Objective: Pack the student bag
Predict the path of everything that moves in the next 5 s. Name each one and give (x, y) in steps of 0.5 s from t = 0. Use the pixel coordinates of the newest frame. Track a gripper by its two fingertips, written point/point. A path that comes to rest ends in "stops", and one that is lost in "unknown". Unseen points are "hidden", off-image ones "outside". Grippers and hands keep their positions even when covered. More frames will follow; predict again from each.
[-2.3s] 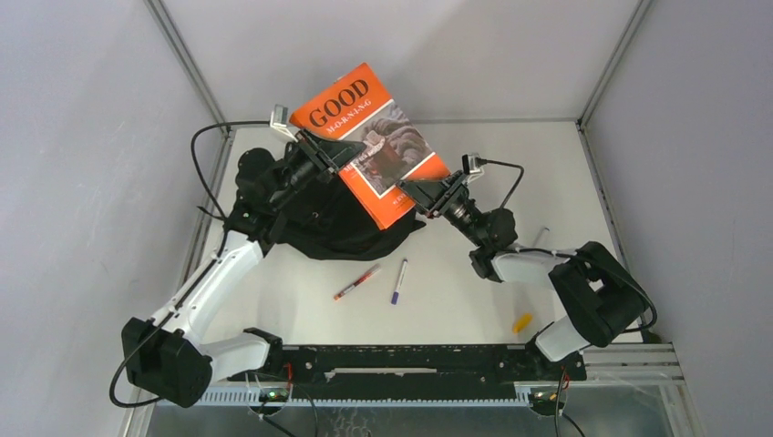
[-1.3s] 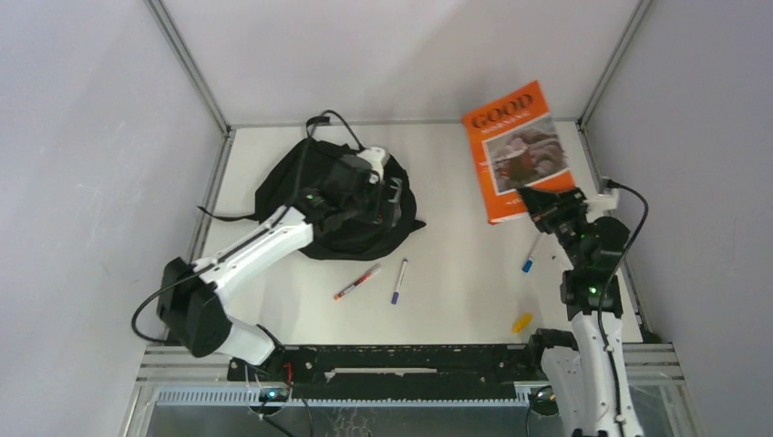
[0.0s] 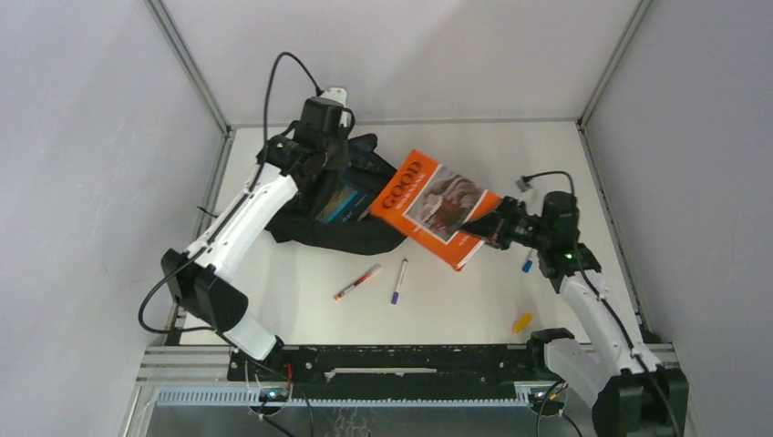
orange Good Morning book: (436, 209) (383, 211) (347, 198) (337, 198) (343, 202) (356, 204) hidden hidden hidden hidden hidden
black backpack: (335, 197) (338, 201) (338, 199) (337, 198) (336, 199) (345, 203) (345, 203) (345, 203) (345, 203) (361, 201) (381, 199)
robot's left gripper: (342, 155)/(342, 155) (347, 162)/(347, 162) (346, 161)/(346, 161) (335, 157)/(335, 157) (333, 160)/(333, 160) (348, 162)/(348, 162) (390, 186)/(403, 186) (362, 165)/(382, 165) (312, 191)/(331, 184) (315, 192)/(338, 187) (328, 198)/(350, 196)
robot's right gripper: (461, 226)/(461, 227) (411, 226)/(411, 226) (344, 200)/(345, 201) (336, 196)/(354, 213) (359, 205)/(384, 218) (416, 170)/(444, 184) (472, 216)/(499, 233) (451, 230)/(476, 245) (405, 219)/(427, 234) (411, 208)/(411, 208) (441, 193)/(464, 206)

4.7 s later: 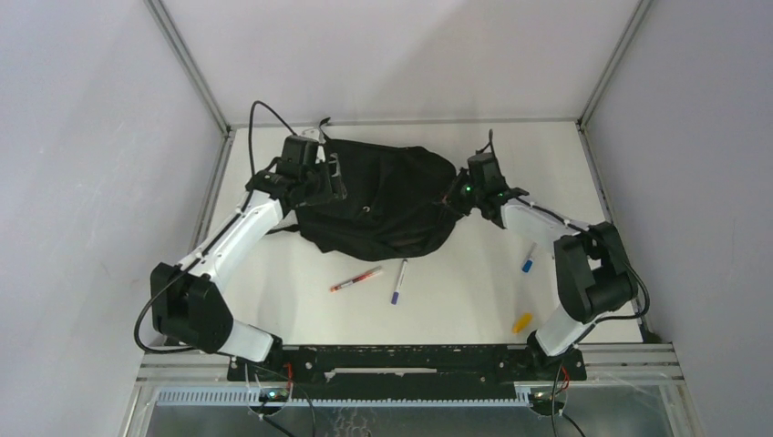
black backpack: (374, 199) (388, 199) (388, 199) (388, 199) (388, 199) (388, 199) (388, 199) (389, 201) (396, 209) stops
red pen: (355, 279) (355, 279) (355, 279) (357, 280) (360, 285) (352, 274) (339, 216) (363, 199) (382, 192) (390, 194) (397, 196)
robot's left gripper: (322, 196)/(345, 192) (339, 206)/(362, 208) (343, 260)/(365, 271) (352, 277)/(371, 287) (371, 279)/(371, 279) (360, 269)/(360, 269) (342, 202)/(342, 202) (365, 191)/(365, 191) (389, 186)/(389, 186) (397, 175)/(397, 175) (401, 194)/(401, 194)
robot's right gripper: (436, 200)/(436, 200) (451, 185)/(478, 199) (471, 211)/(499, 225) (469, 215)/(497, 229) (469, 214)/(497, 229) (456, 201)/(483, 214) (397, 163)/(420, 173) (394, 189)/(404, 192) (408, 200)/(408, 200) stops

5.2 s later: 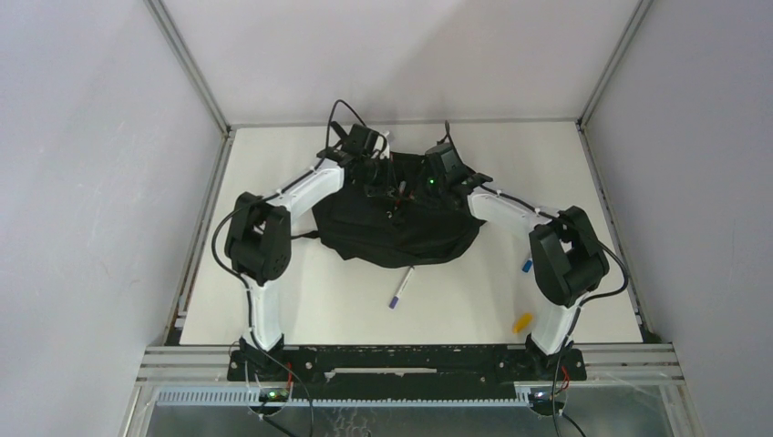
robot's left gripper: (401, 199)/(401, 199) (393, 198)/(404, 198) (383, 192)/(395, 193) (388, 201)/(394, 202) (389, 197)/(389, 197) (393, 189)/(393, 189) (387, 198)/(397, 200) (375, 186)/(395, 191) (378, 194)/(395, 198) (386, 194)/(386, 194) (386, 184)/(386, 184)

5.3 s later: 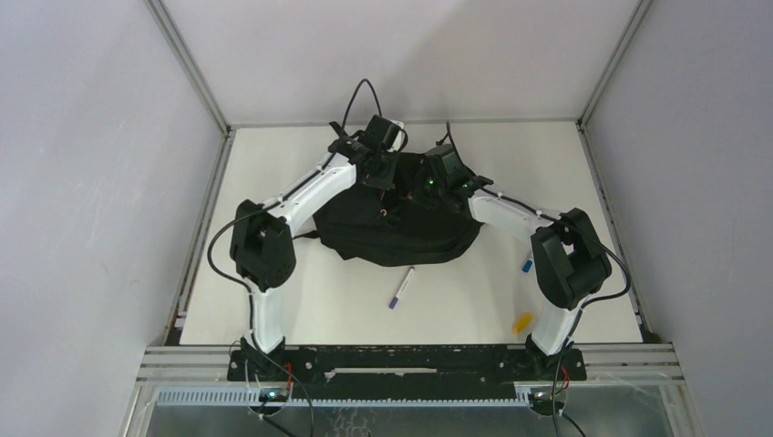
robot's left gripper: (387, 185)/(388, 186) (382, 186)/(392, 188) (377, 193)/(393, 197) (381, 193)/(383, 193) (383, 189)/(383, 189) (384, 178)/(384, 178) (379, 180)/(379, 180) (381, 181)/(381, 181) (383, 183)/(383, 183) (374, 188)/(389, 190) (366, 192)/(383, 194)
robot's right gripper: (405, 194)/(405, 194) (405, 194)/(405, 194) (405, 194)/(405, 194) (405, 194)/(405, 194) (405, 194)/(405, 194) (400, 182)/(409, 187) (387, 173)/(397, 180) (387, 165)/(395, 171) (384, 167)/(393, 180) stops

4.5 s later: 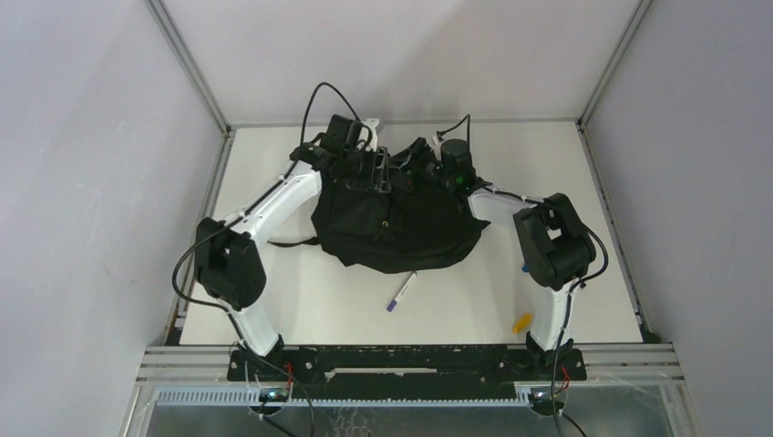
robot's left gripper: (375, 187)/(390, 189) (365, 192)/(382, 194) (360, 196)/(377, 197) (358, 193)/(376, 195) (358, 193)/(375, 194) (353, 203)/(370, 204) (353, 202)/(370, 203) (352, 198)/(370, 199) (357, 199)/(380, 202) (375, 188)/(404, 195) (372, 191)/(395, 198)
robot's right gripper: (378, 163)/(386, 178) (381, 167)/(387, 182) (389, 176)/(398, 192) (391, 190)/(402, 204) (375, 187)/(386, 200) (372, 182)/(382, 196) (373, 174)/(382, 188) (381, 179)/(391, 194) (407, 176)/(419, 190) (436, 183)/(449, 199) (439, 183)/(451, 199)

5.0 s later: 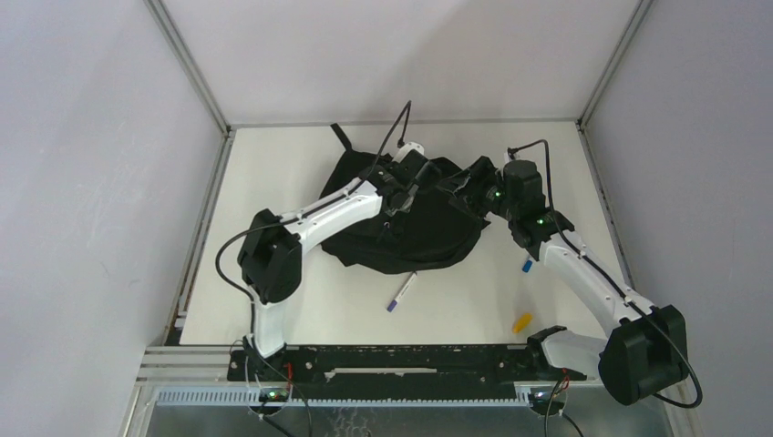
white marker with blue cap: (535, 249) (535, 249) (535, 249) (535, 249) (535, 249) (534, 245) (465, 194) (401, 194) (393, 200) (385, 192) hidden
robot's left gripper: (372, 191)/(395, 198) (377, 192)/(378, 192) (379, 183)/(379, 183) (383, 184)/(383, 184) (384, 185)/(384, 185) stops
robot's right gripper: (439, 183)/(451, 199) (438, 184)/(451, 199) (477, 202)/(496, 216) (537, 250)/(553, 267) (532, 247)/(546, 259) (537, 246)/(537, 246) (475, 184)/(475, 184) (402, 190)/(402, 190) (392, 197)/(392, 197) (382, 177)/(394, 187) (413, 182)/(427, 189)

